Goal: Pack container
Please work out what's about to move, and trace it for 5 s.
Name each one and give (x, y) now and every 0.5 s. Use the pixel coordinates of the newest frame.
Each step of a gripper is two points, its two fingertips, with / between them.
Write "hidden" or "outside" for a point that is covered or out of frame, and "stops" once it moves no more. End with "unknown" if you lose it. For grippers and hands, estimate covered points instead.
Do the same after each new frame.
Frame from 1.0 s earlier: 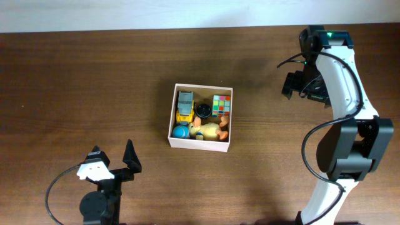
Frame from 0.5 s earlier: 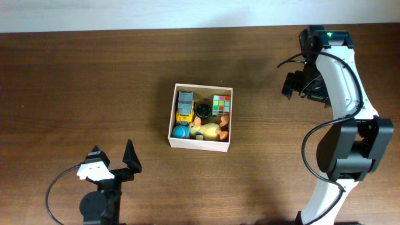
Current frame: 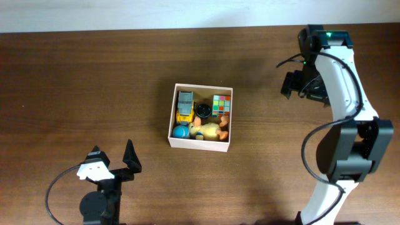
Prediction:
robot's right gripper: (290, 98)/(321, 105) (289, 86)/(330, 93) (314, 115)/(356, 124) (307, 131)/(340, 137) (292, 131)/(321, 132) (284, 133)/(313, 134) (280, 137)/(312, 136) stops

